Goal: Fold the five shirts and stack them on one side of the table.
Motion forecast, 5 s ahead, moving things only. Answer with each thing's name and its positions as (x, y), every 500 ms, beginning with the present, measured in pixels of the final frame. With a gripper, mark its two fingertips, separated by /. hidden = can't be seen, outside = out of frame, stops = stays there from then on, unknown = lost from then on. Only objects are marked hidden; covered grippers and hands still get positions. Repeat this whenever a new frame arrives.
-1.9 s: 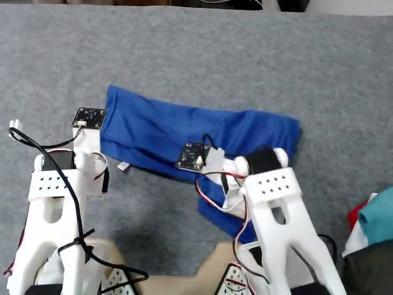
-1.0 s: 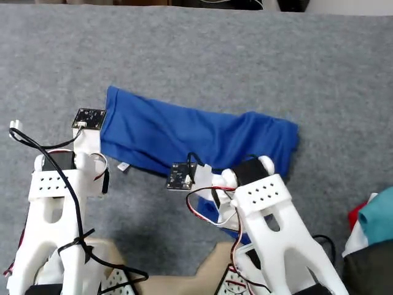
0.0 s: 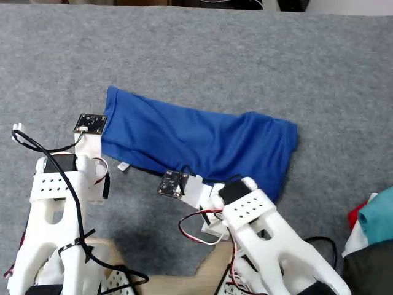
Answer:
right gripper: (236, 225)/(224, 235) (232, 221)/(221, 232) (230, 218)/(224, 223) (235, 206)/(231, 210) (243, 189)/(238, 194) (255, 165)/(248, 172) (262, 152)/(253, 163) (252, 190)/(240, 201) (240, 216)/(230, 223) (237, 209)/(232, 212) (247, 186)/(242, 189)

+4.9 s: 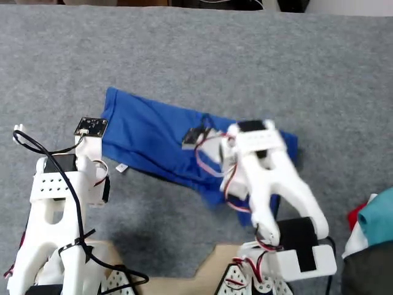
blue shirt: (203, 154) (196, 143) (196, 145) (195, 146) (195, 146) (195, 146) (195, 146) (193, 147) (209, 150) (225, 153) (236, 153)
left gripper: (88, 196)/(102, 197) (88, 196)/(102, 197) (88, 196)/(102, 197) (87, 184)/(102, 184) (82, 155)/(103, 152) (90, 127)/(114, 126) (93, 123)/(114, 125) (98, 129)/(104, 130) (149, 134)/(154, 136) (200, 140)/(204, 142) (237, 143)/(241, 146)
right gripper: (245, 194)/(240, 197) (256, 157)/(251, 160) (258, 145)/(248, 153) (268, 142)/(256, 153) (291, 151)/(278, 163) (299, 152)/(286, 165) (299, 152)/(286, 165) (299, 151)/(286, 163) (341, 147)/(329, 156) (384, 144)/(372, 149) outside

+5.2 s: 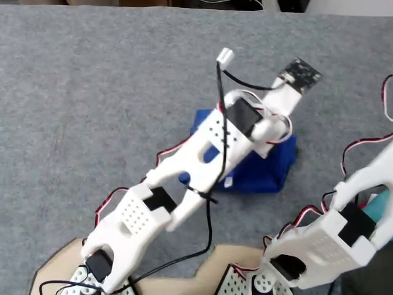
blue shirt: (241, 153) (248, 154) (248, 156) stops
left gripper: (251, 145)/(255, 148) (270, 153)/(284, 167) (247, 137)/(264, 148) (218, 129)/(236, 138) (194, 141)/(212, 151) (195, 152)/(213, 162) (201, 145)/(219, 154) (205, 140)/(222, 148) (211, 134)/(217, 138) (211, 132)/(216, 134) (209, 131)/(214, 133)
right gripper: outside outside outside (352, 134)/(339, 143) (294, 126)/(280, 137) (285, 127)/(272, 139) (292, 126)/(279, 138) (293, 132)/(280, 144) (286, 159)/(273, 171) (298, 171)/(286, 183) (296, 164)/(287, 172)

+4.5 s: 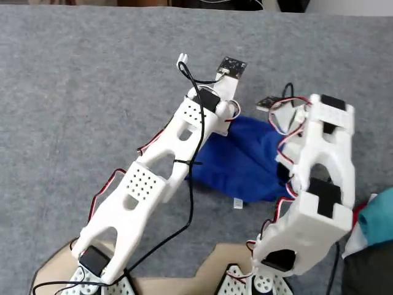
left gripper: (211, 132)/(216, 134) (209, 131)/(214, 133) (206, 130)/(211, 133) (203, 132)/(208, 134) (198, 127)/(203, 130) (203, 151)/(210, 154) (198, 175)/(204, 178) (196, 191)/(203, 194) (192, 170)/(203, 174) (186, 143)/(203, 149) (194, 141)/(210, 147)
right gripper: (298, 171)/(286, 183) (296, 164)/(287, 172) (295, 156)/(289, 161) (297, 136)/(293, 140) (302, 125)/(298, 128) (298, 138)/(294, 142) (297, 132)/(292, 135) (290, 120)/(286, 124) (292, 117)/(285, 123) (292, 152)/(280, 163) (286, 180)/(274, 189)

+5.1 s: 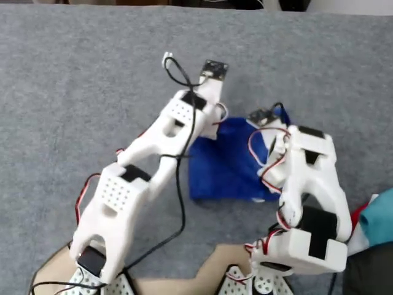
blue shirt: (243, 155) (238, 156) (237, 157) (234, 157) (233, 157) (232, 157) (233, 157) (249, 144) (259, 136) stops
left gripper: (195, 140)/(211, 145) (185, 142)/(194, 145) (187, 149)/(194, 152) (185, 132)/(201, 136) (183, 122)/(204, 128) (183, 123)/(203, 128) (182, 124)/(203, 129) (177, 122)/(198, 128) (170, 120)/(191, 124) stops
right gripper: (286, 184)/(274, 192) (292, 175)/(284, 181) (296, 164)/(284, 171) (292, 174)/(274, 177) (285, 181)/(267, 181) (276, 183)/(261, 182) (270, 183)/(258, 181) (294, 158)/(282, 155) (304, 149)/(288, 143) (301, 145)/(289, 141) (298, 142)/(291, 138)

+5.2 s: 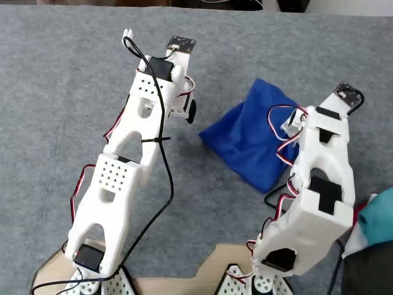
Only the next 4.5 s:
blue shirt: (260, 134) (261, 133) (290, 138) (330, 148) (370, 175) (391, 197) (392, 212) (390, 218) (389, 222) (388, 226)
left gripper: (168, 119)/(190, 124) (167, 125)/(188, 130) (166, 121)/(187, 126) (165, 116)/(187, 120) (165, 114)/(187, 118) (165, 109)/(187, 113) (170, 111)/(193, 116) (182, 114)/(204, 121) (164, 109)/(185, 114) (147, 104)/(165, 106)
right gripper: (297, 141)/(291, 137) (298, 140)/(293, 137) (330, 141)/(326, 138) (362, 143)/(359, 139) outside outside outside outside outside (376, 152)/(362, 140)

